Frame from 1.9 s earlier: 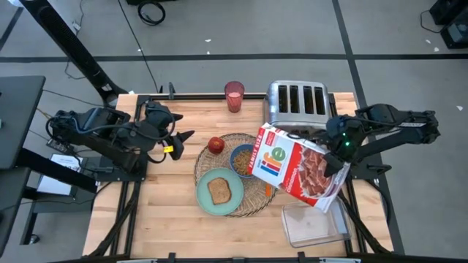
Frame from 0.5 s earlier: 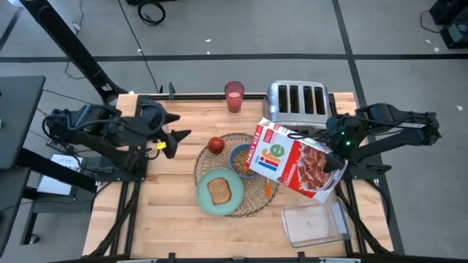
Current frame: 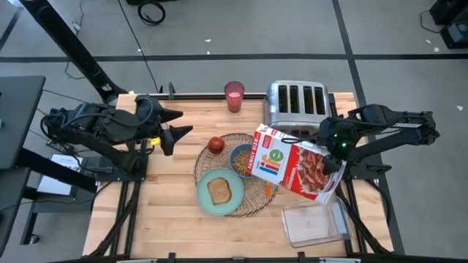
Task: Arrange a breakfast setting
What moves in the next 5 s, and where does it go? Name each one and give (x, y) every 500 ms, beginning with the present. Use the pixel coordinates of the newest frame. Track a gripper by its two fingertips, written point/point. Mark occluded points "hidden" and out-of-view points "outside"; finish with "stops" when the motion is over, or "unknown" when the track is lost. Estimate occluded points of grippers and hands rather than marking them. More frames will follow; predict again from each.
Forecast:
Life cereal box: (295, 163) (294, 163) (290, 164) (286, 163) (283, 164) (287, 161) (292, 158) (296, 147) (301, 114) (282, 101) (266, 105)
robot's left gripper: (184, 114)/(192, 127) (187, 112)/(196, 128) (186, 111)/(195, 127) (185, 110)/(194, 126) (184, 110)/(194, 126) (185, 110)/(195, 125) (191, 101)/(198, 115) (191, 102)/(196, 116) (181, 86)/(182, 105) (207, 106)/(212, 128) (224, 119)/(227, 142)
robot's right gripper: (324, 175)/(327, 170) (318, 174)/(324, 172) (313, 175)/(319, 172) (308, 173)/(315, 172) (306, 174)/(312, 172) (317, 173)/(321, 168) (326, 170)/(328, 164) (331, 169)/(330, 161) (315, 154)/(310, 145) (293, 131)/(286, 119) (266, 138)/(260, 126)

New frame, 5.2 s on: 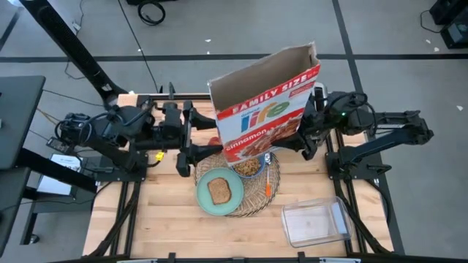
Life cereal box: (264, 108) (265, 99) (265, 90) (263, 91) (261, 94) (241, 114) (209, 146) (187, 179) (167, 211) (151, 238) (153, 238)
robot's left gripper: (223, 126)/(223, 149) (228, 124)/(228, 146) (224, 103)/(230, 124) (224, 102)/(232, 123) (239, 110)/(244, 129) (230, 121)/(233, 135) (193, 150)/(191, 164) (170, 197)/(160, 206) (165, 219)/(154, 225) (159, 222)/(148, 228) (160, 222)/(148, 229)
robot's right gripper: (268, 138)/(262, 125) (268, 134)/(262, 122) (269, 131)/(264, 119) (271, 133)/(265, 120) (260, 133)/(256, 120) (268, 135)/(263, 115) (280, 128)/(278, 107) (257, 119)/(267, 105) (254, 121)/(264, 109) (258, 129)/(267, 117) (258, 129)/(268, 118)

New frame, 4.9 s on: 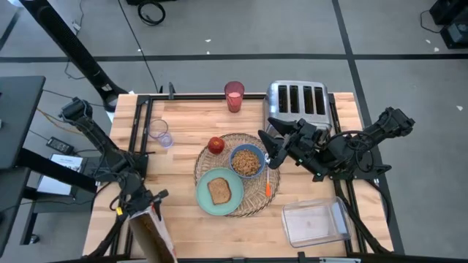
Life cereal box: (154, 239) (152, 237) (151, 235) (148, 229) (146, 225) stops
robot's left gripper: (160, 222)/(148, 229) (162, 221)/(148, 229) (162, 221)/(145, 231) (150, 216)/(130, 226) (136, 205)/(115, 217) (141, 175)/(123, 193) (183, 134)/(181, 149) (185, 90)/(189, 95) (177, 89)/(181, 94) stops
robot's right gripper: (258, 129)/(268, 118) (258, 130)/(267, 119) (257, 131)/(267, 120) (257, 133)/(266, 122) (257, 134)/(266, 123) (254, 135)/(264, 123) (239, 110)/(248, 98) (237, 97)/(242, 85) (226, 100)/(229, 90) (227, 103)/(229, 96) (229, 102)/(229, 101)

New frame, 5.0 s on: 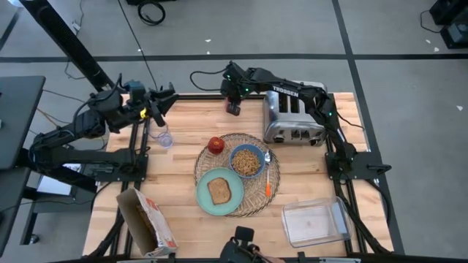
red translucent cup: (234, 96) (242, 96) (273, 142) (262, 134) (252, 129) stops
robot's left gripper: (175, 91)/(179, 95) (174, 91)/(177, 96) (176, 96)/(179, 101) (186, 124)/(187, 131) (186, 130)/(186, 137) (185, 130)/(185, 137) stops
robot's right gripper: (229, 102)/(229, 101) (238, 100)/(238, 99) (271, 143)/(271, 143) (260, 137)/(260, 137) (248, 133)/(248, 133) (246, 137)/(246, 137) (246, 137)/(247, 136) (246, 139)/(246, 138) (251, 134)/(251, 134) (249, 137)/(249, 137) (245, 138)/(247, 133)

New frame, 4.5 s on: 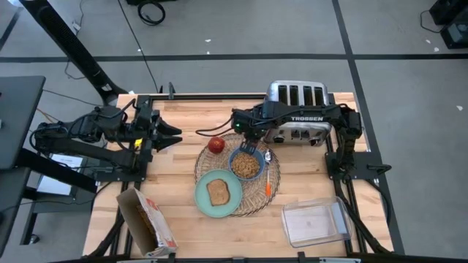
robot's left gripper: (183, 132)/(182, 139) (183, 132)/(182, 139) (183, 132)/(182, 139) (184, 122)/(185, 129) (162, 126)/(163, 134) (153, 131)/(153, 140) (173, 133)/(174, 140) (179, 136)/(181, 143) stops
robot's right gripper: (249, 137)/(249, 137) (245, 138)/(247, 133) (237, 130)/(238, 123) (262, 147)/(261, 143) (271, 144)/(271, 141) (290, 145)/(290, 142) (294, 147)/(294, 144) (291, 153)/(291, 150) stops

